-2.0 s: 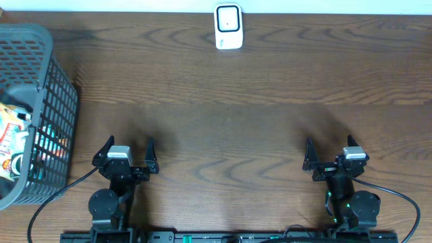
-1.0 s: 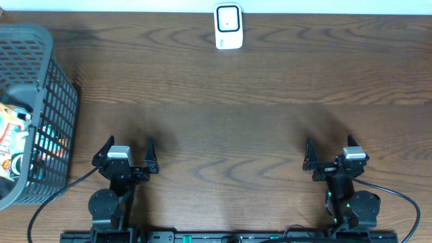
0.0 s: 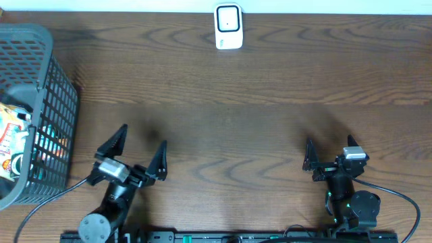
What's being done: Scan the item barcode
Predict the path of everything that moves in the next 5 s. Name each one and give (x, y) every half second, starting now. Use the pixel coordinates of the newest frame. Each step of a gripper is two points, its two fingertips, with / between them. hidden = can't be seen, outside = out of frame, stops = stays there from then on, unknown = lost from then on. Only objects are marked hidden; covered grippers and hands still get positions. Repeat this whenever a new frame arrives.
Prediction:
light teal soft packet: (32, 140) hidden (32, 140) (32, 140) (32, 140) (32, 140) (32, 140) (32, 140) (49, 94) (69, 35) (156, 53)
robot's left gripper: (127, 125)/(164, 140) (74, 57)/(128, 67) outside outside/(9, 89) (8, 143)/(29, 113) (16, 144)/(39, 118) (21, 156)/(41, 133) (32, 148)/(33, 147) outside (76, 30)/(77, 28) (221, 57)/(222, 57)

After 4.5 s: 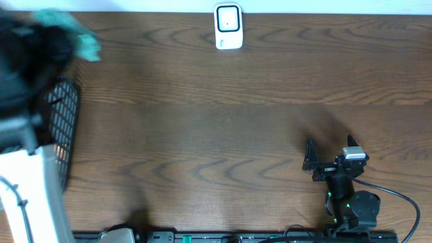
light teal soft packet: (69, 35) (156, 53) (243, 71) (260, 75) stops
small orange tissue pack: (54, 153) (54, 153) (54, 153) (54, 153) (54, 153) (54, 153) (54, 153) (54, 153) (49, 147) (19, 103) (101, 53)
robot's left gripper: (76, 30)/(77, 28) (221, 57)/(222, 57) (229, 56)/(247, 57) (15, 61)/(44, 42) outside/(4, 116) (22, 150)/(39, 122) (42, 146)/(58, 120) (49, 156)/(60, 135) (53, 150)/(54, 148) outside (104, 37)/(105, 37)

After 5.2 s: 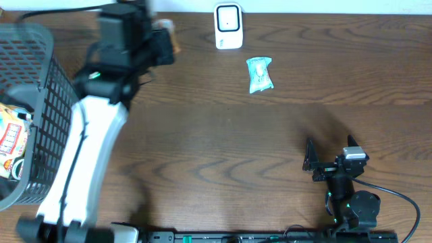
small orange tissue pack: (167, 37) (218, 71) (240, 85) stops
yellow snack bag: (11, 139) (11, 139) (11, 139) (11, 139) (11, 139) (11, 139) (11, 139) (11, 139) (4, 95) (111, 52) (193, 58)
dark green square pack with white circle: (20, 168) (20, 168) (20, 168) (20, 168) hidden hidden (20, 168) (20, 168) (29, 166) stops
robot's left gripper: (167, 34)/(168, 34) (231, 67)/(234, 67) (226, 58)/(240, 61) (25, 55)/(58, 43) outside outside/(37, 119) (1, 132)/(36, 127) (13, 134)/(15, 134) outside outside (192, 44)/(194, 43)

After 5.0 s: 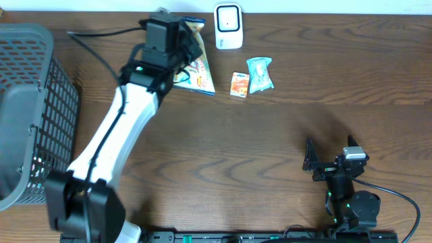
yellow snack bag: (193, 58) (207, 82) (211, 78) stops
dark green square pack with white circle: (31, 165) (31, 165) (31, 165) hidden (31, 165) (31, 165) (30, 165) (22, 161) (15, 158) (56, 135) (131, 99)
robot's left gripper: (192, 44)/(194, 43) (205, 70)/(210, 66) (185, 38)/(200, 29) outside outside (14, 188)/(36, 159) (16, 178)/(39, 151) (26, 175)/(41, 157) (22, 173)/(36, 156) outside (63, 27)/(76, 12)

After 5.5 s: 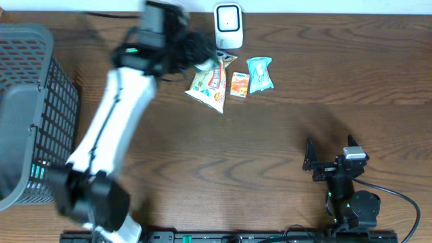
dark green square pack with white circle: (206, 63) (239, 99) (256, 121) (259, 124) stops
small teal tissue pack: (38, 170) (38, 170) (38, 170) hidden (38, 170) (38, 170) hidden hidden hidden hidden (191, 53)
robot's left gripper: (198, 55)/(216, 49) (234, 98)/(253, 95) (228, 92)/(249, 88) (113, 20)/(136, 9) outside outside/(22, 152) (28, 181)/(46, 162) (30, 178)/(44, 160) (34, 171)/(36, 169) outside (121, 20)/(123, 18)

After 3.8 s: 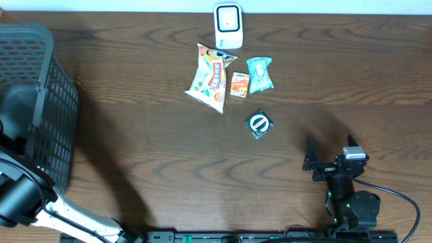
small teal tissue pack: hidden hidden hidden (211, 66) (230, 94) (241, 111) stops
robot's left gripper: (36, 172)/(38, 169) outside (21, 30)/(22, 27) (213, 59)/(215, 58) (233, 85)/(253, 83) (140, 63)/(174, 51) (102, 78)/(136, 67) stops
robot's right gripper: (310, 139)/(346, 136) (310, 139)/(346, 136) (310, 139)/(346, 136) (310, 139)/(346, 136) (310, 139)/(346, 136) (310, 139)/(346, 136) (310, 139)/(346, 136) (307, 137)/(343, 133) (325, 157)/(366, 135) (303, 67)/(343, 43) (265, 75)/(273, 64)

